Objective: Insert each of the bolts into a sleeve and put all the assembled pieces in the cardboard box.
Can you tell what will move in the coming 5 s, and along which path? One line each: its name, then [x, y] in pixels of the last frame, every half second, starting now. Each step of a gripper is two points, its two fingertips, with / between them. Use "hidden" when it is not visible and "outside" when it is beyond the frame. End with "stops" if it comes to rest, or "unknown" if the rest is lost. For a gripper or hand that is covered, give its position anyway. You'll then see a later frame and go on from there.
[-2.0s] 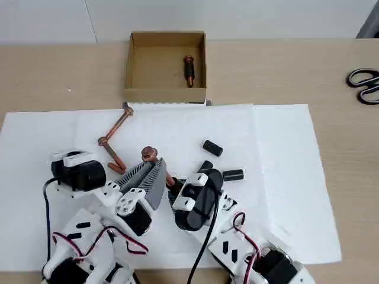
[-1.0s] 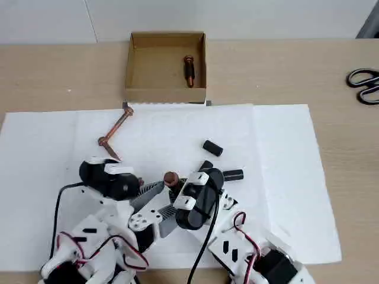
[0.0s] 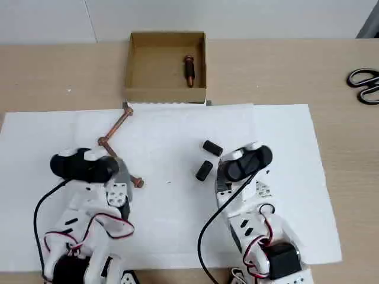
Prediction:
copper bolt: [230, 170] [216, 113] [198, 68] [191, 58] [193, 63] hidden hidden hidden hidden [198, 70] [198, 70]
black sleeve: hidden [210, 92] [198, 70] hidden hidden hidden hidden hidden hidden [198, 69] [198, 69]
right gripper: [221, 169]/[236, 165] [208, 117]/[223, 112] [191, 76]/[205, 71] [184, 63]/[198, 59] [185, 66]/[200, 62] [187, 80]/[202, 76] [189, 95]/[205, 90] [192, 113]/[209, 106] [198, 137]/[217, 126] [201, 149]/[218, 137] [204, 153]/[217, 140]

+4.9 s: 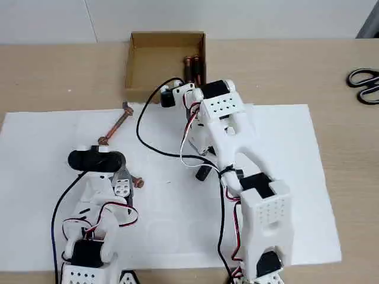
black sleeve: [213, 148] [214, 149] [226, 148] [238, 148] [257, 169] [280, 199] [291, 203] stops
left gripper: [115, 157]/[121, 159] [115, 157]/[121, 159] [115, 157]/[121, 158] [115, 157]/[121, 158] [109, 156]/[116, 157] [98, 149]/[105, 150] [91, 121]/[102, 122] [102, 104]/[116, 109] [113, 104]/[128, 112] [115, 109]/[131, 120] [116, 112]/[126, 121]
right gripper: [204, 154]/[217, 140] [207, 152]/[216, 141] [219, 150]/[230, 143] [232, 147]/[245, 144] [250, 166]/[265, 166] [272, 194]/[287, 196] [284, 197]/[298, 200] stops

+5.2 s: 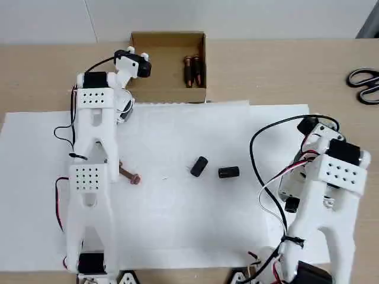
copper bolt: hidden hidden hidden hidden [124, 125] [129, 153] [132, 172] [143, 176] [150, 162] [163, 166] [168, 169]
black sleeve: [293, 204] [293, 204] hidden hidden [260, 162] [226, 179] hidden hidden [187, 202] [184, 198] [183, 196]
left gripper: [116, 112]/[123, 119] [115, 101]/[124, 107] [116, 84]/[126, 89] [119, 96]/[129, 100] [121, 115]/[133, 117] [123, 143]/[136, 143] [122, 162]/[133, 159] [134, 166]/[145, 164] [139, 153]/[150, 149] [152, 155]/[163, 152] [159, 158]/[170, 156]
right gripper: [285, 198]/[300, 201] [285, 198]/[300, 201] [285, 186]/[301, 191] [270, 176]/[286, 176] [250, 165]/[267, 160] [219, 183]/[234, 175] [202, 198]/[216, 189] [194, 210]/[207, 199] [181, 205]/[194, 193] [176, 201]/[190, 190] [174, 199]/[188, 188]

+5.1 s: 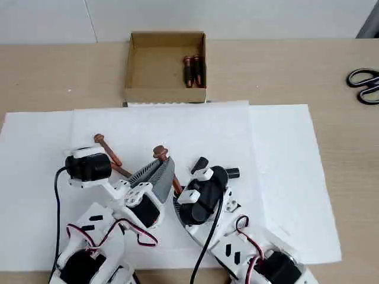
copper bolt: [169, 170] [173, 182] [174, 185] [185, 184] [199, 181] [217, 174] [230, 153] [215, 109] [196, 72] [183, 52] [177, 63]
black sleeve: [182, 196] [181, 196] [181, 196] [190, 192] [201, 186] [217, 176] [230, 155] [215, 111] [197, 72] [183, 51] [177, 62]
left gripper: [160, 159]/[171, 157] [165, 173]/[178, 172] [165, 178]/[182, 178] [149, 171]/[163, 171] [130, 162]/[139, 163] [114, 165]/[121, 166] [108, 177]/[115, 178] stops
right gripper: [174, 198]/[188, 188] [175, 199]/[188, 188] [175, 199]/[188, 188] [183, 193]/[197, 184] [194, 185]/[208, 179] [208, 173]/[224, 169] [219, 150]/[236, 148] [206, 112]/[222, 108] [189, 78]/[204, 73] [176, 58]/[191, 53] [173, 63]/[189, 57]

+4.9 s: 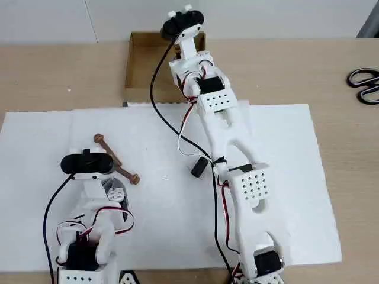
copper bolt: [181, 59] [163, 79] [161, 79] [159, 80] stops
black sleeve: [181, 58] [163, 80] [161, 80] stops
black sleeve: [200, 167] [200, 167] [200, 167] [200, 167] [200, 167] [200, 167] [200, 167] [200, 167] [199, 167] [196, 166] [191, 161]
right gripper: [174, 63]/[188, 58] [169, 60]/[192, 51] [169, 71]/[192, 65] [169, 82]/[192, 78] [171, 110]/[195, 107] [184, 146]/[207, 144] [188, 158]/[210, 158] [188, 162]/[209, 163] [188, 165]/[206, 166] [188, 165]/[202, 165] [184, 158]/[198, 158]

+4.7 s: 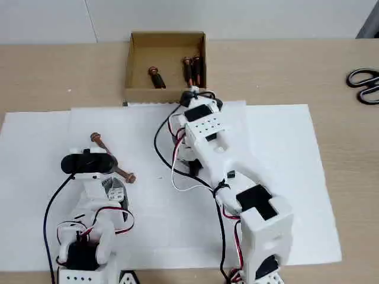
copper bolt: [104, 149] [104, 149] [104, 149] [104, 149] [104, 149] [104, 149] [104, 149] [103, 148] [100, 138] [95, 117] [95, 146]
black sleeve: [194, 166] [188, 157] [219, 169] [247, 182] hidden hidden hidden hidden hidden [256, 181] [238, 193]
left gripper: [108, 177]/[114, 178] [106, 175]/[115, 175] [92, 146]/[106, 143] [82, 128]/[97, 120] [82, 135]/[97, 125] [86, 142]/[101, 132] [90, 146]/[104, 137] [92, 145]/[103, 138] [89, 130]/[98, 124] [81, 99]/[93, 92] [79, 130]/[92, 123]
right gripper: [188, 164]/[201, 165] [181, 153]/[196, 154] [212, 164]/[227, 167] [240, 176]/[255, 181] [252, 191]/[268, 197] [253, 190]/[269, 196] [254, 190]/[269, 196] [254, 190]/[269, 196] [250, 186]/[266, 189] [239, 176]/[259, 172] [225, 191]/[244, 186]

